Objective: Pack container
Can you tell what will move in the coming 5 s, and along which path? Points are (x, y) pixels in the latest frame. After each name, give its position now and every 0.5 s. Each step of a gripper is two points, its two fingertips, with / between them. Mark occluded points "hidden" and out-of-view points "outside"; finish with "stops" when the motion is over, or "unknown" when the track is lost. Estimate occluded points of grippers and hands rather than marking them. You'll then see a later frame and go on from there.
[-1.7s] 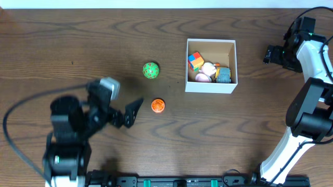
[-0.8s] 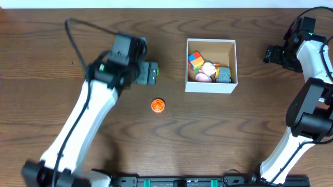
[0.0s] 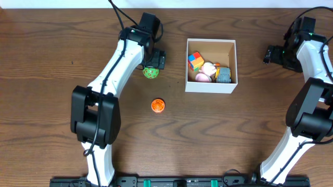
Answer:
green spotted ball: (151, 70) (151, 70) (151, 70) (151, 70) (151, 69) (173, 58) (206, 46) hidden (205, 64) stops
robot's left gripper: (135, 60)/(158, 64) (135, 66)/(158, 70) (139, 67)/(161, 70) (140, 71)/(160, 74) (143, 71)/(157, 73) (153, 52)/(167, 55) (208, 48)/(223, 56) (203, 52)/(225, 63) (186, 46)/(210, 56) (185, 60)/(190, 62) (200, 67)/(200, 67)

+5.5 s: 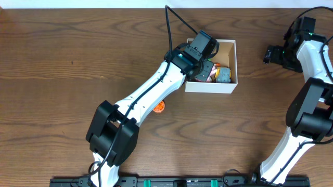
green spotted ball: (205, 64) hidden hidden (210, 63) (219, 58) (214, 56) stops
robot's left gripper: (202, 66)/(202, 66) (204, 64)/(205, 65) (203, 68)/(203, 68) (203, 69)/(204, 69) (211, 57)/(212, 57) (194, 50)/(199, 53) (127, 71)/(144, 73) (133, 97)/(158, 98) (140, 99)/(164, 100) (140, 108)/(163, 109) (143, 103)/(166, 105)

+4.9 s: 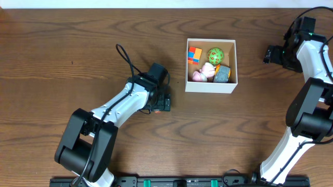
round orange toy: (158, 105) (157, 105) (157, 106) (154, 105) (161, 93) (197, 64) hidden hidden hidden hidden (194, 66)
robot's left gripper: (142, 105)/(165, 106) (145, 101)/(167, 103) (146, 102)/(164, 104) (148, 104)/(160, 106) (153, 84)/(166, 86) (191, 45)/(205, 49) (207, 53)/(220, 58) (200, 48)/(215, 54) (163, 40)/(188, 45) (109, 51)/(139, 50) (87, 94)/(119, 94)

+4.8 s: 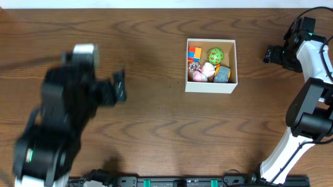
robot's left gripper: (88, 73)/(122, 73) (99, 105)/(124, 98) (101, 118)/(125, 107) (103, 95)/(131, 98) (105, 100)/(131, 107) (102, 102)/(129, 109) (93, 103)/(121, 107) (88, 104)/(116, 106) stops
robot's right gripper: (267, 60)/(291, 67) (267, 60)/(291, 67) (267, 60)/(291, 67) (267, 60)/(291, 67) (267, 60)/(291, 67) (267, 60)/(291, 67) (267, 60)/(291, 67) (267, 60)/(291, 67) (267, 60)/(291, 67) (267, 60)/(291, 67) (253, 46)/(279, 50)

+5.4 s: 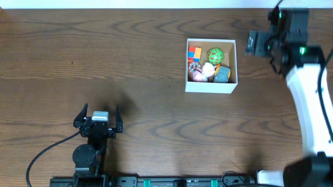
robot's right gripper: (250, 40)/(279, 42) (257, 64)/(289, 67) (249, 92)/(279, 92) (245, 102)/(274, 101) (244, 104)/(273, 103) stops

